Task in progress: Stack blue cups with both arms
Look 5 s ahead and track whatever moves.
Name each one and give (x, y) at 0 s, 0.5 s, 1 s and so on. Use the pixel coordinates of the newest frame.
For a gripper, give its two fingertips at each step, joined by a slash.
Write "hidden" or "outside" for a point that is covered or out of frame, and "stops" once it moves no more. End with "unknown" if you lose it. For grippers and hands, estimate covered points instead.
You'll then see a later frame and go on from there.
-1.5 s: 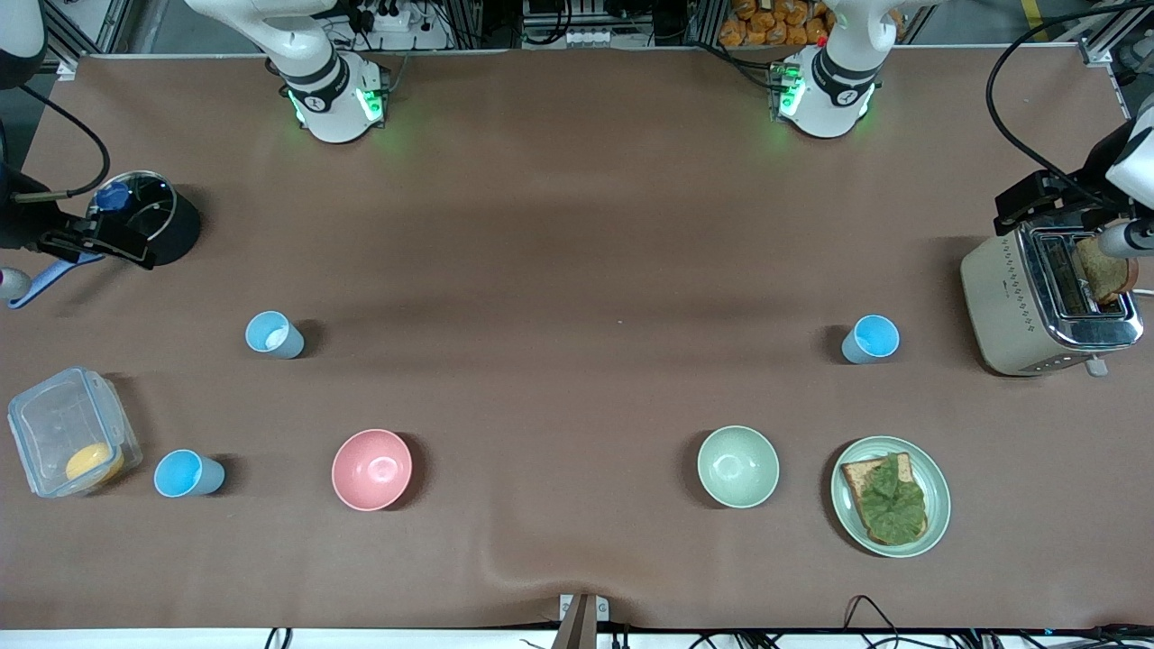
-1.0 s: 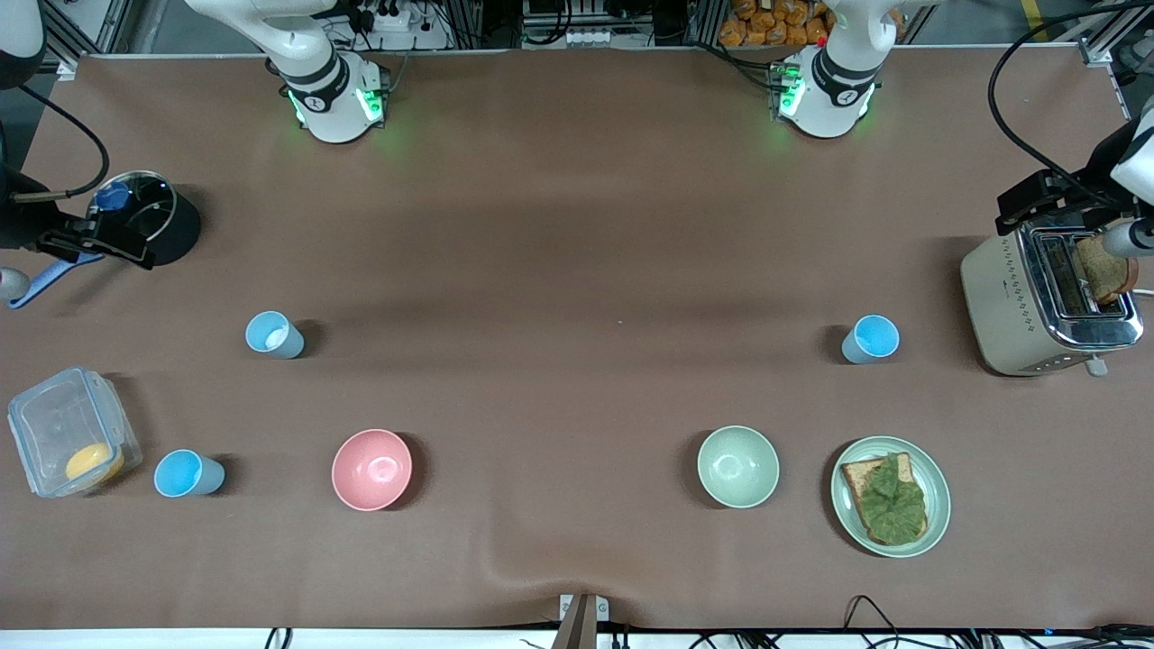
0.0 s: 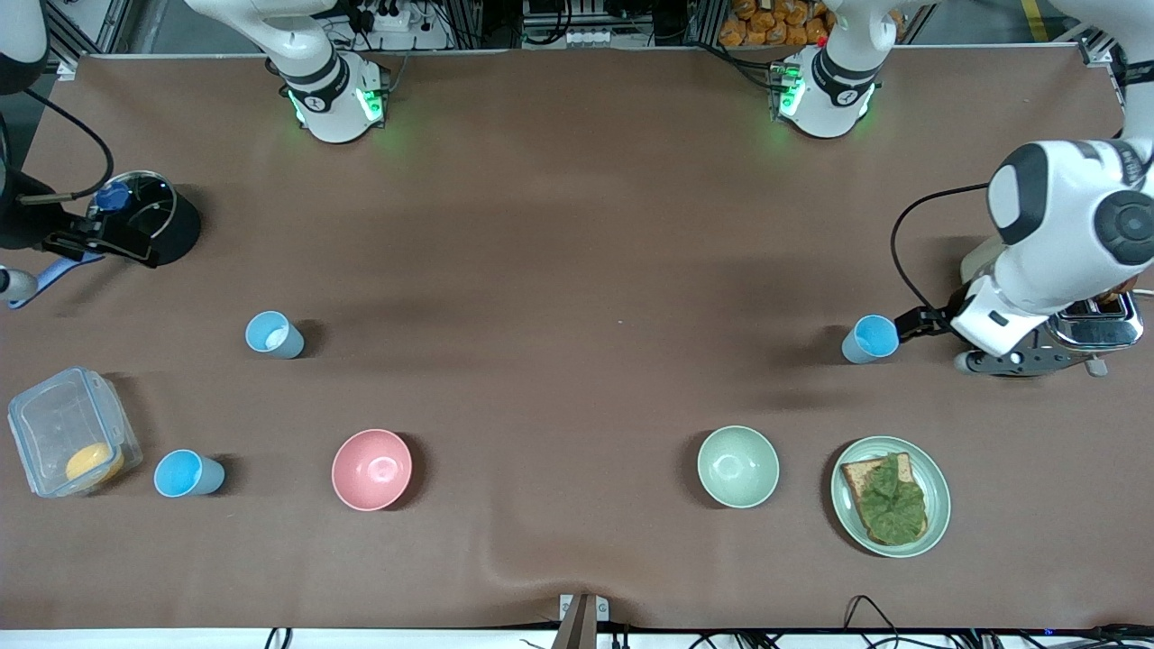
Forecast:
pale blue cup: (274, 334) (275, 334) (275, 335) (276, 335) (278, 335) (281, 336) (316, 334) (375, 326) hidden hidden (534, 310)
bright blue cup: (871, 339) (870, 339) (868, 339) (863, 337) (847, 328) (807, 310) (770, 293) (761, 290) (742, 282) (722, 274) (700, 265)
robot's left gripper: (904, 339)/(960, 336) (888, 338)/(939, 333) (876, 338)/(908, 336) (884, 339)/(886, 338) (884, 339)/(886, 338) (814, 303)/(816, 303) (798, 291)/(800, 291) (784, 287)/(786, 286) (761, 277)/(763, 276) (758, 276)/(759, 275) (723, 261)/(725, 261)
robot's right gripper: (86, 255)/(154, 261) (171, 281)/(234, 282) (232, 327)/(285, 329) (259, 330)/(307, 332) (264, 328)/(309, 329) (286, 332)/(295, 332) (309, 332)/(310, 332) (429, 315)/(430, 316) (531, 313)/(533, 314) (545, 309)/(557, 315) (490, 311)/(534, 333)

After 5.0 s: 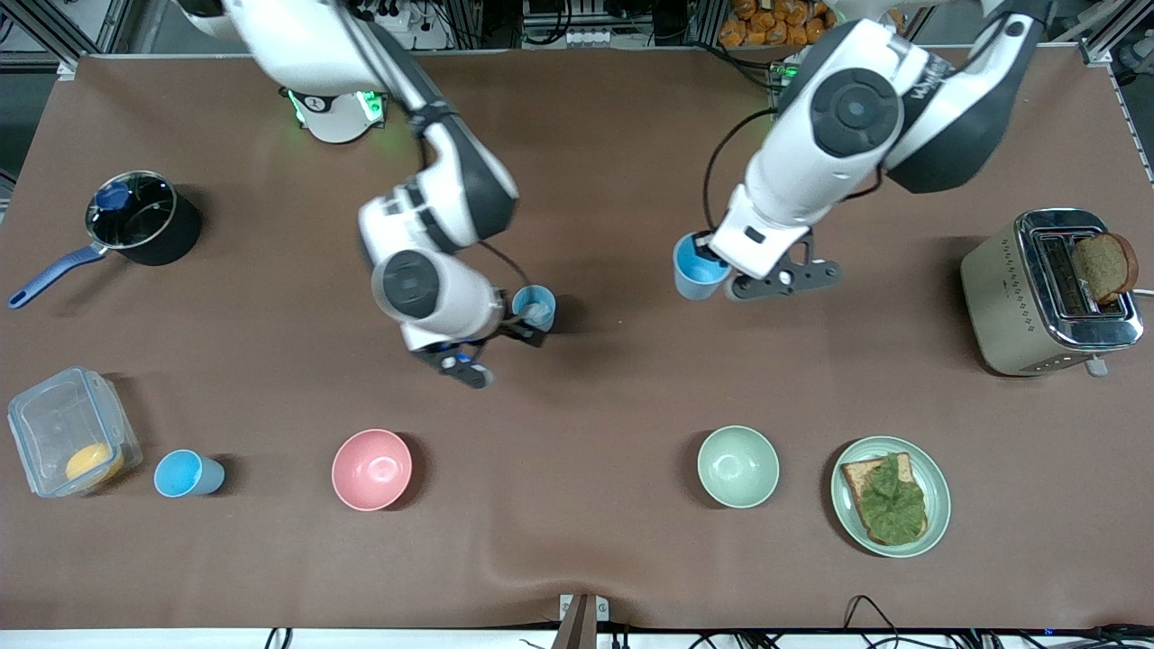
bright blue cup: (700, 265) (646, 269) (593, 273) (539, 277) (530, 290) stops
robot's left gripper: (722, 260)/(724, 260) (615, 243)/(617, 242) (563, 250)/(565, 250) (559, 270)/(561, 270) (548, 282)/(550, 282) (546, 289)/(548, 289) (537, 292)/(567, 291) (640, 328)/(699, 312) (733, 326)/(798, 313) (853, 284)/(926, 282) (923, 271)/(1000, 271)
robot's right gripper: (487, 311)/(532, 333) (358, 308)/(413, 320) (226, 318)/(282, 329) (142, 294)/(202, 298) (90, 241)/(157, 244) stops

